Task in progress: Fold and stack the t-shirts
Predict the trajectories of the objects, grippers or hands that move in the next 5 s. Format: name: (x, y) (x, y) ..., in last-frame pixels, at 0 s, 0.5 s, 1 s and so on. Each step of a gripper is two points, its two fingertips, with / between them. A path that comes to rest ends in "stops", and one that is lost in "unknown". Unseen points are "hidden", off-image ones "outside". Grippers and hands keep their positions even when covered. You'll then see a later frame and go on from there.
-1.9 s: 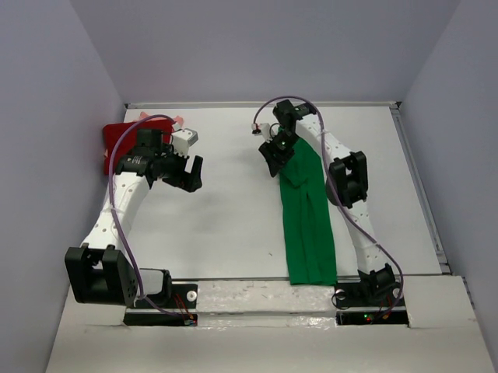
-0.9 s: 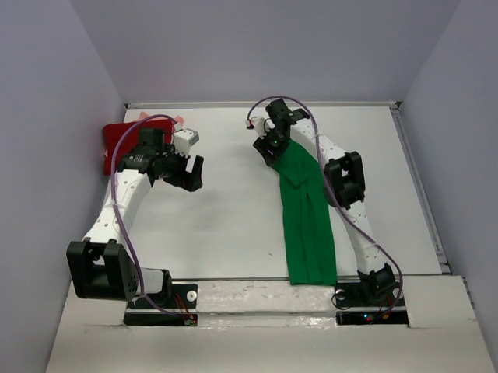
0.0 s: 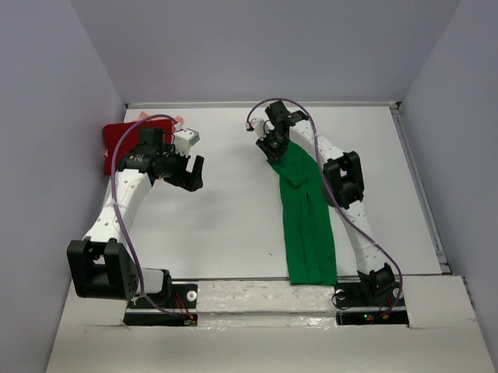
green t-shirt: (306, 206) (306, 206) (307, 205) (309, 203) (309, 203) (309, 203) (309, 203) (306, 198) (295, 191) stops
robot's left gripper: (181, 175)/(202, 184) (182, 175)/(202, 185) (182, 175)/(202, 184) (182, 175)/(203, 184) (184, 175)/(204, 184) (187, 174)/(207, 183) (187, 173)/(207, 183) (190, 173)/(210, 183) (195, 170)/(214, 180) (195, 167)/(215, 177) (216, 161)/(233, 176)
robot's right gripper: (270, 164)/(271, 161) (273, 161)/(273, 161) (279, 156)/(279, 156) (281, 157)/(290, 147) (283, 145)/(298, 129) (307, 155)/(323, 143) (300, 167)/(314, 158) (294, 162)/(308, 153) (271, 158)/(284, 145) (267, 150)/(281, 134) (327, 116)/(351, 100)

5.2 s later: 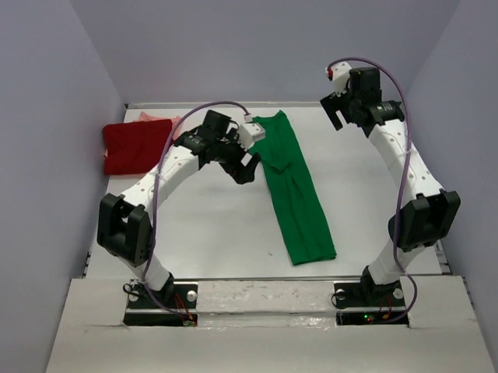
green t-shirt: (293, 190) (293, 190) (293, 190) (290, 187) (278, 176) (272, 168) (269, 166) stops
robot's left gripper: (240, 162)/(254, 180) (278, 181)/(285, 202) (293, 180)/(299, 202) (293, 178)/(299, 201) (272, 165)/(280, 186) (266, 160)/(275, 180) (261, 156)/(271, 176) (260, 158)/(270, 177) (262, 172)/(273, 195) (230, 218)/(243, 236) (244, 220)/(255, 234)
robot's right gripper: (340, 117)/(366, 101) (364, 163)/(392, 152) (365, 164)/(392, 153) (367, 162)/(395, 151) (364, 163)/(391, 152) (360, 165)/(386, 154) (356, 167)/(381, 157) (351, 170)/(376, 160) (329, 170)/(348, 161) (308, 210)/(319, 206) (300, 217)/(308, 217)

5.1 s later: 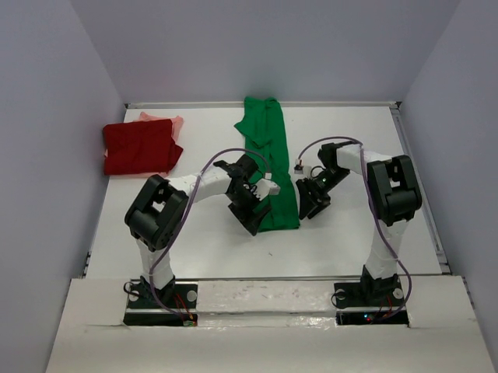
green t-shirt: (268, 164) (268, 164) (268, 164) (268, 164) (268, 164) (268, 163) (268, 160) (266, 152) (267, 147) stops
robot's left gripper: (245, 221)/(256, 234) (254, 231)/(258, 235) (254, 229)/(260, 235) (259, 229)/(263, 232) (262, 229)/(262, 230) (261, 229)/(261, 229) (260, 216)/(260, 216) (263, 205)/(263, 205) (268, 171)/(268, 171) (263, 166)/(263, 166) (261, 155)/(261, 155)
robot's right gripper: (299, 218)/(307, 218) (297, 223)/(305, 224) (294, 224)/(301, 226) (294, 224)/(298, 226) (295, 225)/(295, 225) (295, 225)/(295, 225) (298, 220)/(298, 220) (293, 183)/(293, 183) (295, 182)/(295, 182) (291, 171)/(291, 171) (291, 165)/(291, 165)

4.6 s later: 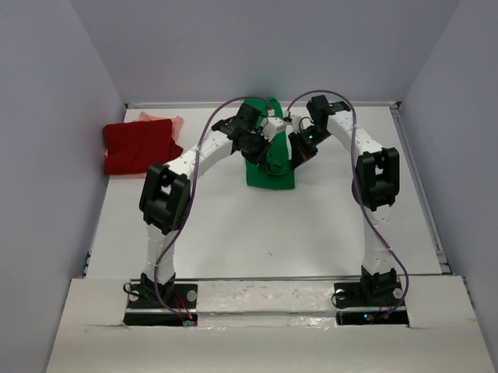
robot's left gripper: (263, 163)/(263, 163) (260, 154)/(260, 154) (258, 151)/(258, 151) (255, 149)/(255, 149) (251, 140)/(251, 140) (248, 142)/(248, 142) (245, 141)/(245, 141) (242, 137)/(244, 138) (232, 131)/(248, 141) (231, 136)/(248, 147) (227, 146)/(243, 156)
robot's right gripper: (291, 169)/(291, 169) (291, 162)/(291, 162) (291, 152)/(291, 152) (289, 144)/(289, 144) (288, 140)/(288, 140) (286, 142)/(286, 142) (284, 139)/(284, 139) (283, 139)/(283, 138) (279, 143)/(290, 136) (291, 141)/(304, 134) (297, 151)/(305, 146)

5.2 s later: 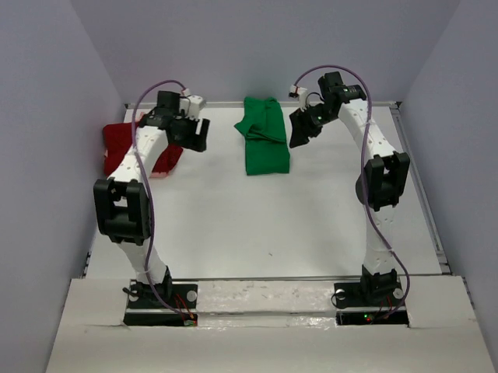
green t-shirt: (265, 136) (265, 136) (265, 136) (266, 138) (274, 151) (282, 164) stops
robot's left gripper: (188, 142)/(207, 149) (142, 163)/(165, 166) (139, 170)/(163, 171) (140, 169)/(164, 170) (144, 170)/(168, 172) (161, 159)/(183, 165) (226, 177)/(238, 185) (250, 201)/(257, 207) (256, 213)/(258, 214) (259, 210)/(263, 212) (260, 206)/(265, 208)
robot's right gripper: (288, 146)/(296, 139) (269, 150)/(275, 140) (264, 148)/(270, 135) (275, 169)/(281, 158) (285, 192)/(292, 181) (288, 183)/(296, 169) (309, 195)/(325, 188) (305, 197)/(321, 197) (297, 201)/(308, 206) stops

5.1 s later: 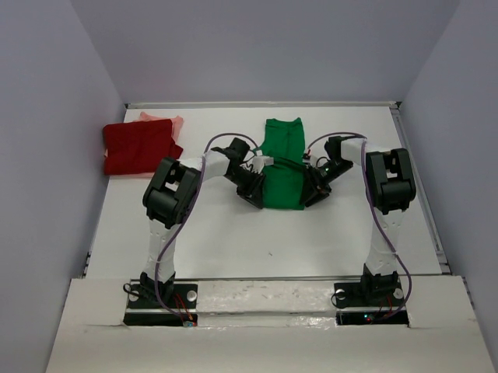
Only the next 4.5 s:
green t-shirt: (282, 164) (282, 164) (282, 164) (282, 164) (283, 164) (283, 163) (283, 159) (282, 153) (281, 150) (279, 146)
robot's left gripper: (261, 206)/(264, 207) (263, 204)/(263, 204) (263, 204)/(263, 204) (264, 205)/(264, 205) (264, 204)/(264, 204) (264, 200)/(264, 200) (265, 187)/(265, 187) (267, 172)/(267, 172) (268, 142)/(268, 142) (266, 135)/(266, 135)
robot's right gripper: (299, 203)/(305, 206) (299, 209)/(304, 212) (297, 206)/(305, 209) (300, 203)/(305, 204) (305, 203)/(305, 203) (305, 199)/(305, 199) (305, 186)/(305, 186) (307, 175)/(307, 175) (305, 156)/(305, 156) (305, 147)/(305, 147)

